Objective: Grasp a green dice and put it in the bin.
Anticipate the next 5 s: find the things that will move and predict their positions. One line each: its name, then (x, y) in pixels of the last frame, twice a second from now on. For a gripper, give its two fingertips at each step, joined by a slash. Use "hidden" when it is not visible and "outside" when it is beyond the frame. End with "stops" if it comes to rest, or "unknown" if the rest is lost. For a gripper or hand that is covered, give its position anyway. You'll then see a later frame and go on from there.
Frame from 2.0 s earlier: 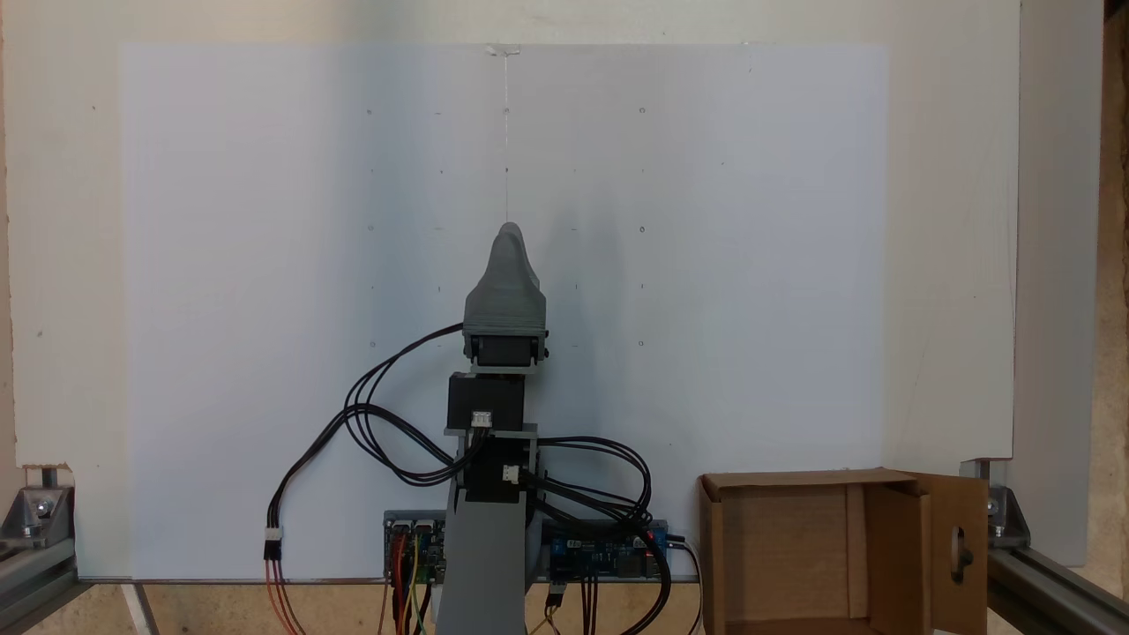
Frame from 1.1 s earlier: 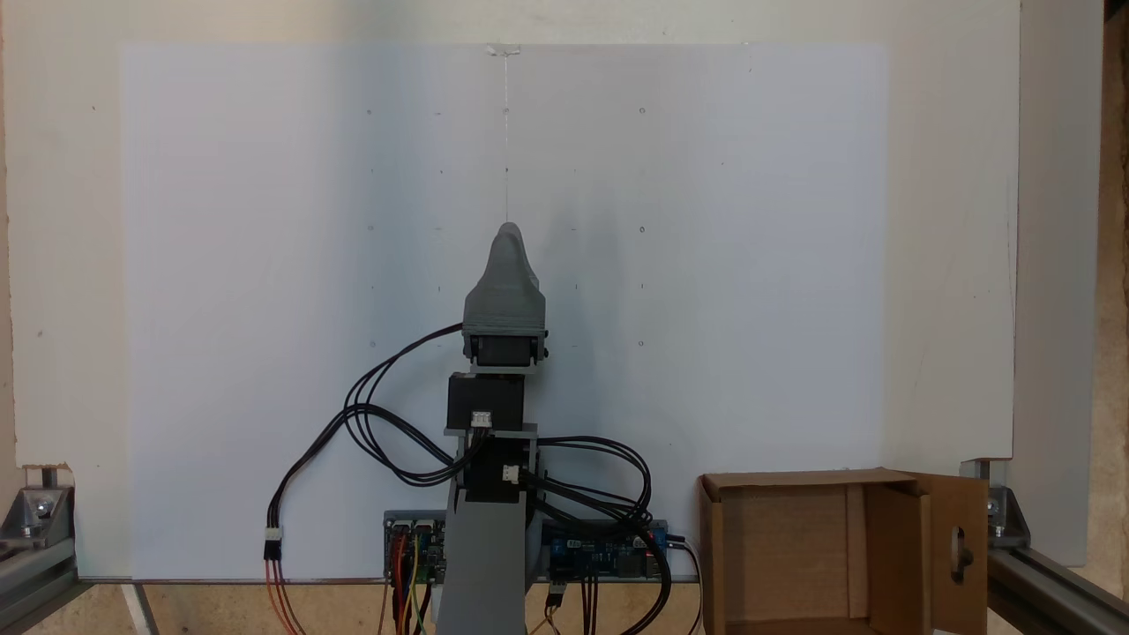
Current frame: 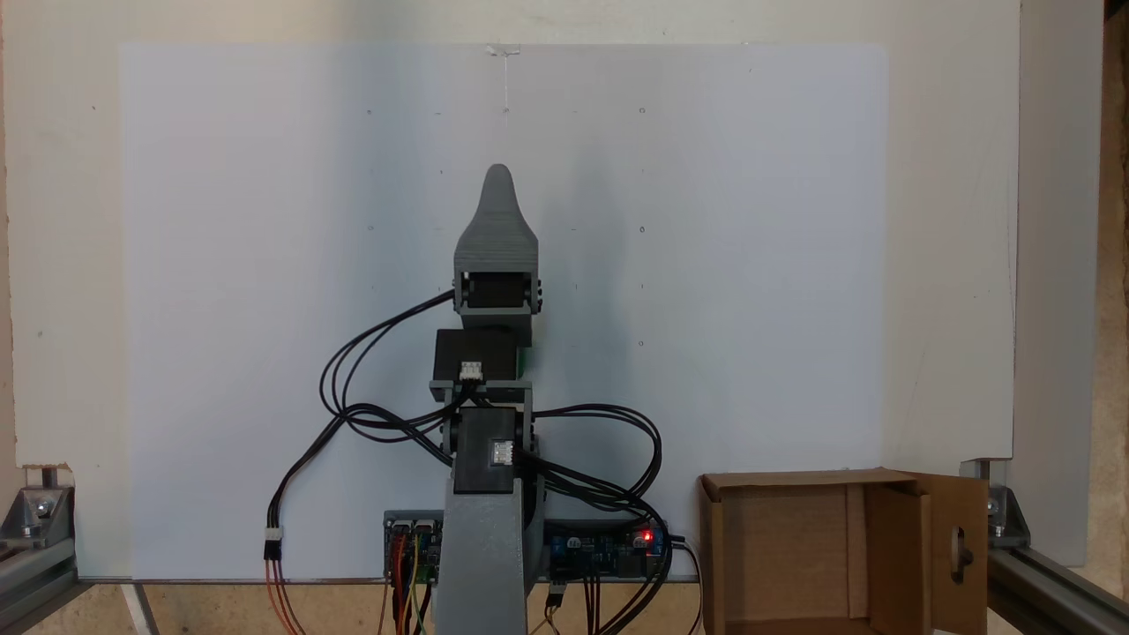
grey robot gripper: (497, 166)/(506, 205) (489, 196)/(501, 291) (501, 261)/(499, 372) (499, 272)/(497, 388) (503, 299)/(499, 401) (505, 307)/(500, 400) (505, 307)/(501, 393) (505, 303)/(501, 386) (502, 304)/(501, 383) (502, 298)/(501, 379) (506, 295)/(502, 376)

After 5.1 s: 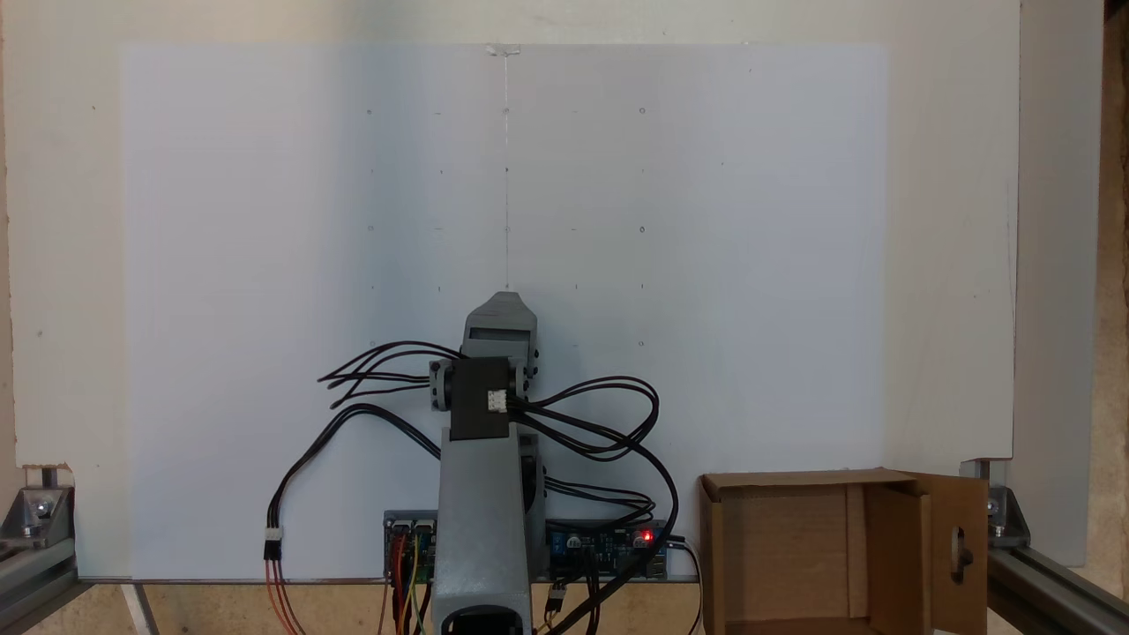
green dice: hidden hidden hidden hidden hidden hidden hidden (791, 463) (823, 544) (847, 549) hidden
grey robot gripper: (506, 295)/(503, 376) (512, 302)/(505, 376) (510, 314)/(504, 376) (508, 328)/(503, 376) (499, 308)/(494, 361) (529, 279)/(518, 335) (689, 299)/(654, 341) (819, 459)/(765, 472) (854, 554)/(795, 549) (911, 552)/(828, 547) (881, 474)/(791, 492)

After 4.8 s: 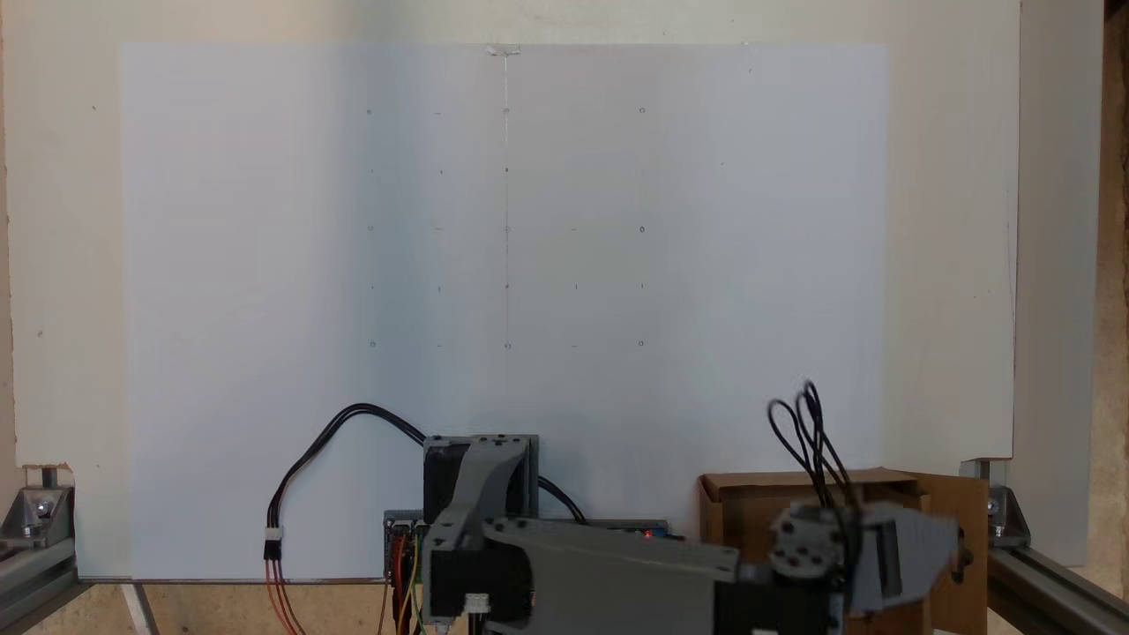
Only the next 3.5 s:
grey robot gripper: (956, 533)/(847, 536) (769, 385)/(706, 424) (581, 237)/(566, 313) (509, 173)/(511, 227) (510, 197)/(512, 216) (504, 222)/(509, 225) stops

